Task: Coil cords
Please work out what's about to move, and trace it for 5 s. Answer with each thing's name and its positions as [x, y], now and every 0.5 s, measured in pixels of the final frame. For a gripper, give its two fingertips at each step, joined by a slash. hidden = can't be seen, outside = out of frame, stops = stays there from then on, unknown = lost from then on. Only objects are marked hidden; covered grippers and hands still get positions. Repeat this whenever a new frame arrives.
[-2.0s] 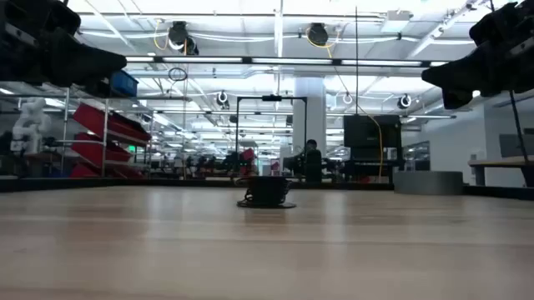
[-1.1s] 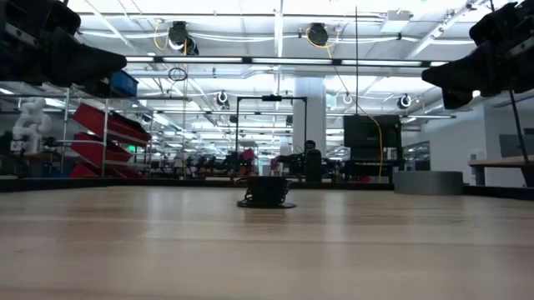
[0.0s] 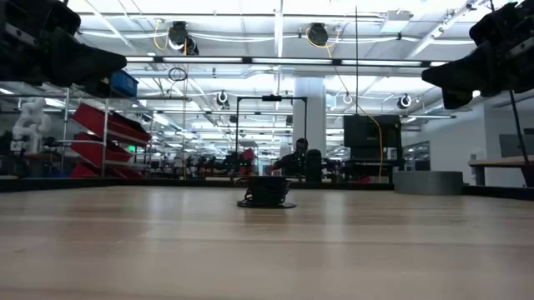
robot's right gripper: [420, 76]/[420, 76] [420, 76]/[420, 76] [420, 76]/[420, 76] [420, 76]/[420, 76] [420, 76]/[420, 76] [420, 75]/[420, 75] [420, 76]/[420, 76] [420, 76]/[420, 76] [419, 66]/[419, 66] outside outside

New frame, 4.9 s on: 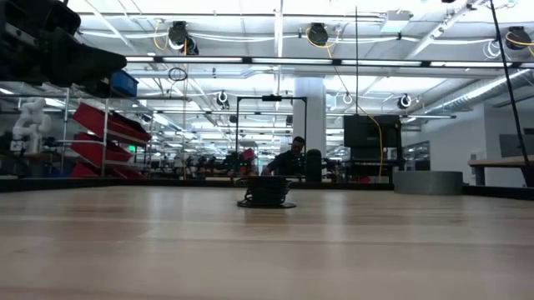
black spool: [266, 192] [266, 192] [266, 192] [266, 192] [266, 192] [266, 192] [266, 192] [262, 191] [262, 191] [260, 190] [249, 178]
black cord: [265, 192] [265, 192] [265, 192] [265, 192] [265, 192] [265, 192] [265, 192] [261, 191] [261, 191] [259, 190] [248, 178]
robot's left gripper: [148, 60]/[146, 59] [148, 60]/[146, 59] [148, 60]/[146, 59] [148, 60]/[146, 59] [151, 57]/[150, 56] [151, 39]/[149, 38] [158, 40]/[157, 39] [164, 50]/[163, 49] [165, 52]/[164, 51] [165, 52]/[164, 51] [156, 42]/[154, 40]
robot's right gripper: outside [373, 41]/[373, 41] [358, 72]/[358, 72] [335, 104]/[335, 104] [304, 125]/[301, 120] [300, 169]/[292, 150] [300, 169]/[292, 147] [281, 180]/[272, 157] [285, 181]/[278, 164] [283, 176]/[280, 170] [265, 150]/[265, 150]

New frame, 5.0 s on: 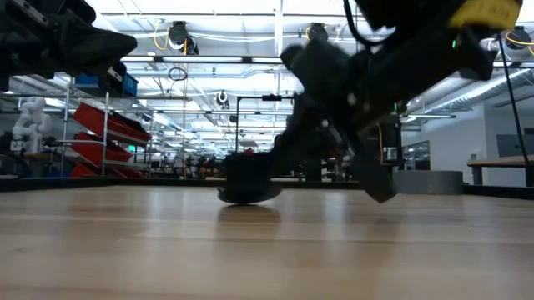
black spool: [249, 178] [232, 126] [255, 84] [273, 85] [275, 87] [275, 86] [272, 78] [273, 79] [270, 83] stops
black cord: [248, 178] [231, 128] [248, 98] [261, 102] [263, 104] [262, 104] [261, 97] [262, 99] [259, 103] stops
robot's left gripper: [156, 42]/[154, 40] [153, 24]/[151, 23] [191, 19]/[188, 18] [239, 76]/[230, 74] [234, 79]/[222, 74] [240, 70]/[232, 64] [250, 71]/[242, 65] [254, 77]/[249, 73] [254, 78]/[250, 76] stops
robot's right gripper: [265, 150]/[265, 150] [257, 104]/[257, 104] [282, 74]/[282, 74] [294, 87]/[294, 87] [294, 87]/[294, 87] [294, 87]/[294, 87] [292, 82]/[292, 82] stops

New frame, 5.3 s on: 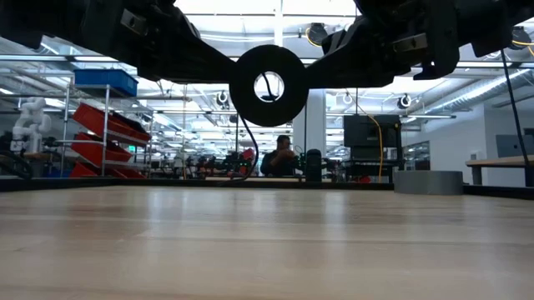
black spool: [269, 86] [264, 69] [258, 43] [268, 12] [269, 5] [269, 3] [270, 1] [259, 34] [254, 31] [249, 17] hidden
black cord: [259, 105] [258, 87] [255, 58] [265, 33] [265, 28] [265, 25] [264, 22] [258, 32] [263, 29] [277, 23] [273, 37]
robot's left gripper: [252, 78]/[252, 78] [246, 61]/[246, 61] [248, 22]/[248, 22] [253, 6]/[253, 6] [253, 0]/[253, 0] outside outside [245, 27]/[245, 27] [239, 23]/[239, 23] [234, 4]/[234, 4] outside
robot's right gripper: [291, 87]/[291, 87] [296, 91]/[297, 90] [289, 83]/[293, 84] [266, 71]/[273, 74] [264, 72]/[270, 77] [264, 65]/[266, 68] [265, 60]/[265, 60] [262, 32]/[262, 32] [297, 27]/[297, 27] [322, 66]/[322, 66] [306, 98]/[306, 98]

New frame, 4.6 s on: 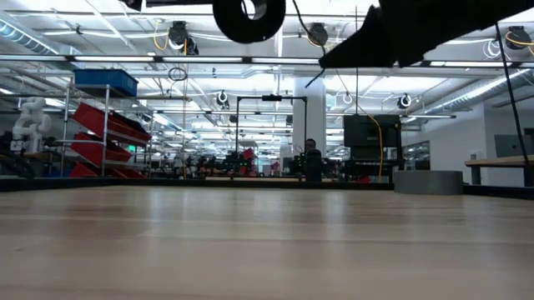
black spool: [249, 7] hidden hidden [255, 11] [253, 19] hidden hidden hidden hidden hidden hidden
black cord: [282, 21] [271, 42] [266, 43] [263, 22] [266, 18] [289, 22] [297, 28] [295, 37] [297, 42] [297, 51] [297, 60]
robot's left gripper: outside outside outside [241, 2]/[241, 2] [239, 13]/[239, 13] outside outside outside outside outside outside
robot's right gripper: [319, 74]/[319, 74] [302, 101]/[302, 101] [287, 92]/[287, 92] [286, 27]/[286, 28] [312, 20]/[312, 20] [324, 70]/[324, 70] [320, 78]/[320, 78] [313, 90]/[313, 90] [317, 100]/[317, 100] [322, 133]/[322, 133] [325, 142]/[325, 142]

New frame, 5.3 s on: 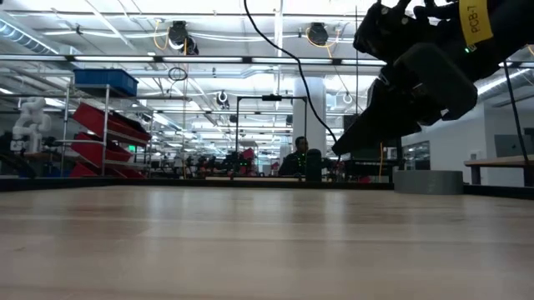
black cord: [297, 65] [232, 73] [109, 50] [224, 77] [195, 87] [195, 88] [195, 88] [195, 88] [195, 88] [207, 89] [182, 71]
robot's right gripper: [329, 147]/[329, 147] [295, 66]/[299, 69] [263, 28]/[277, 38] outside [228, 11]/[244, 19] [209, 29]/[221, 34] [210, 34]/[217, 36] [221, 30]/[233, 30] [216, 48]/[227, 49] [220, 41]/[220, 41] outside

